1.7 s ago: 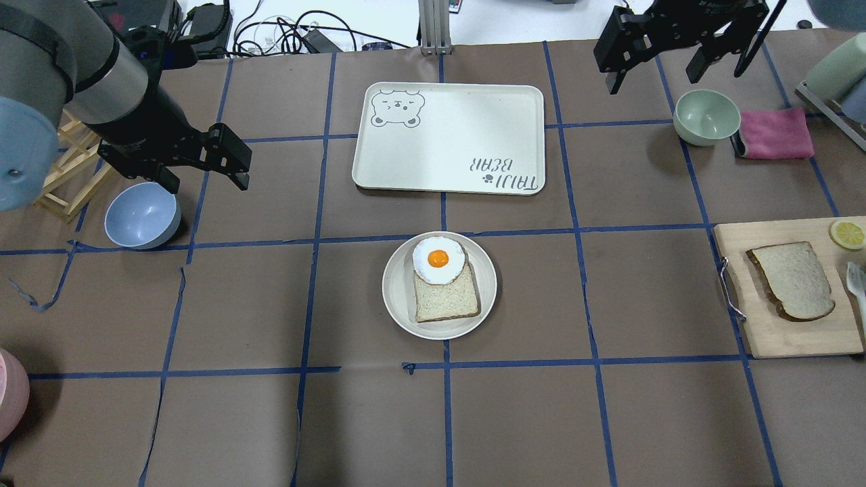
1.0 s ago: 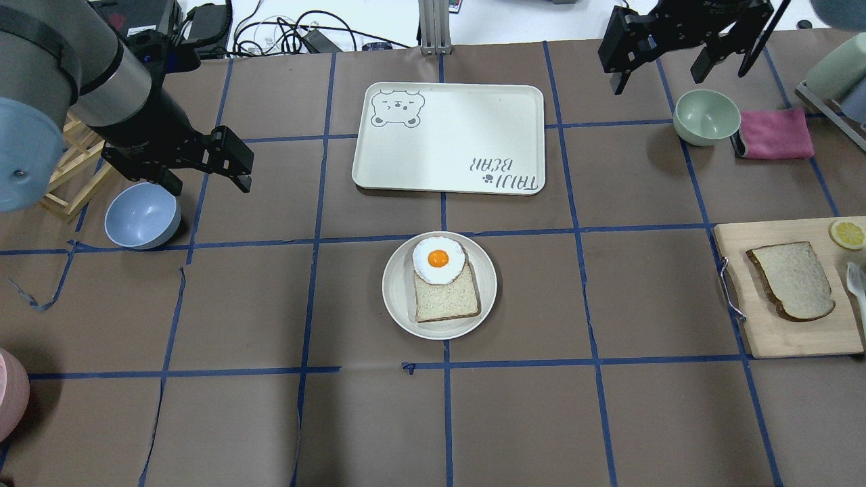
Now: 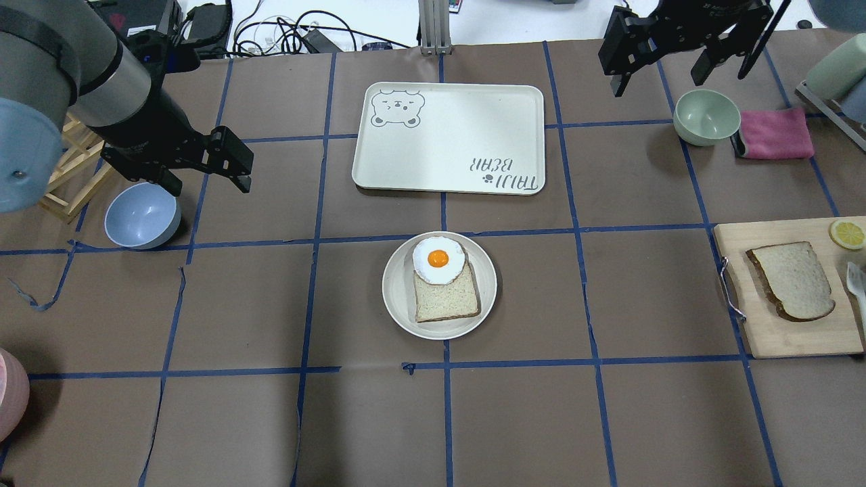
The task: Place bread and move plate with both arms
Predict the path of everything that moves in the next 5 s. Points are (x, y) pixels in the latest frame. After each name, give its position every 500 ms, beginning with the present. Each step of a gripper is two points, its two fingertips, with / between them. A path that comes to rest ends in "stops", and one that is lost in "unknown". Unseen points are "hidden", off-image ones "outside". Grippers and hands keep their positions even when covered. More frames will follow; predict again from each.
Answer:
robot's right gripper: (618, 90)/(692, 80) (617, 92)/(690, 83) (611, 122)/(681, 114) (666, 192)/(728, 183) (749, 242)/(803, 229) (776, 281)/(803, 274) (764, 285)/(791, 279) (760, 289)/(787, 283) (759, 290)/(786, 284) (761, 291)/(784, 285) (774, 289)/(775, 289)

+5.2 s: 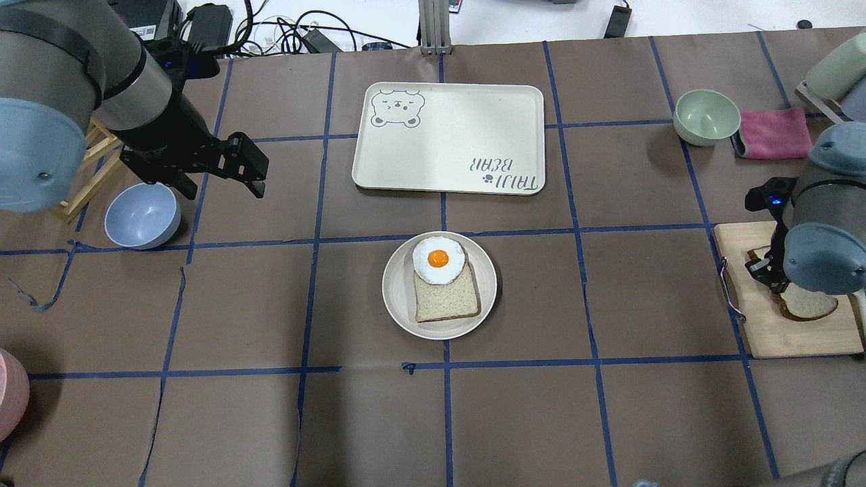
dark-crusted bread slice: (796, 281) (803, 259) (793, 211) (677, 185) (519, 224) (447, 258) (440, 266) (438, 269) stops
robot's right gripper: (775, 288)/(777, 288) (797, 263)/(799, 262) (797, 202)/(799, 201) (669, 167)/(671, 167) (492, 209)/(494, 209) (424, 249)/(425, 249) (430, 268)/(432, 268) (429, 272)/(431, 272) (409, 231)/(457, 233) (515, 151)/(576, 145) (608, 106)/(674, 91)

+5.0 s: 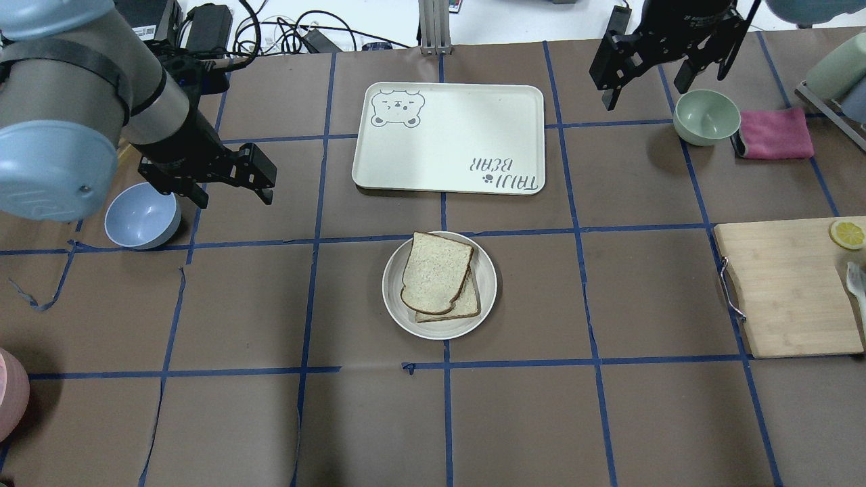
dark-crusted bread slice: (436, 273) (436, 273) (436, 273) (436, 273) (435, 273) (433, 272) (433, 254) (435, 222) (432, 175) (433, 143) (440, 125)
round white plate: (440, 285) (440, 285) (440, 285) (440, 285) (439, 285) (436, 284) (438, 265) (440, 234) (433, 187) (434, 152) (441, 131)
light-crusted bread slice: (445, 289) (445, 289) (445, 289) (445, 289) (445, 289) (442, 289) (446, 268) (448, 237) (442, 191) (441, 157) (447, 136)
robot's left gripper: (209, 203)/(268, 199) (279, 220)/(330, 217) (330, 235)/(376, 231) (360, 251)/(392, 248) (367, 269)/(398, 267) (373, 270)/(396, 269) (385, 262)/(387, 262) (384, 230)/(387, 230) (377, 183)/(379, 183) (380, 141)/(382, 141) (391, 121)/(393, 121)
robot's right gripper: (610, 104)/(676, 90) (627, 90)/(696, 77) (598, 97)/(671, 86) (591, 105)/(661, 93) (591, 104)/(662, 92) (590, 95)/(660, 85) (588, 91)/(659, 81) (591, 90)/(661, 80) stops

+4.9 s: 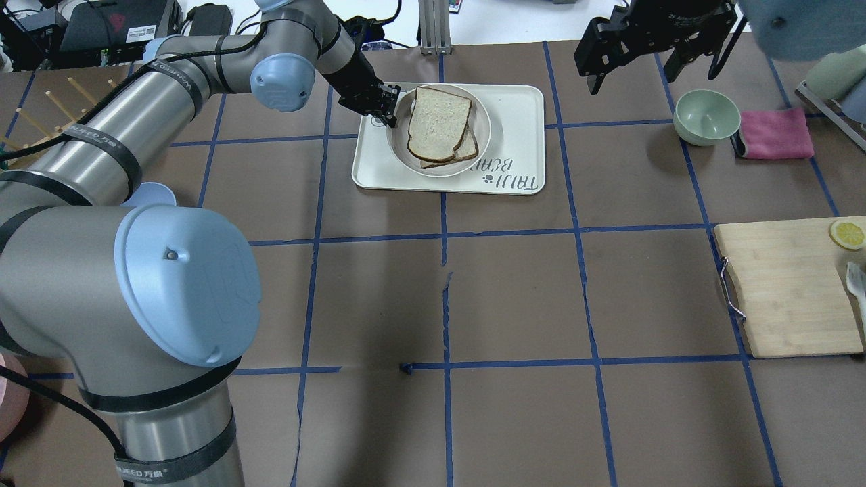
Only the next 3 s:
robot's left gripper: (389, 123)/(390, 123) (397, 122)/(399, 122) (385, 118)/(409, 116) (342, 107)/(384, 106) (273, 104)/(324, 107) (234, 136)/(292, 134) (221, 158)/(282, 151)

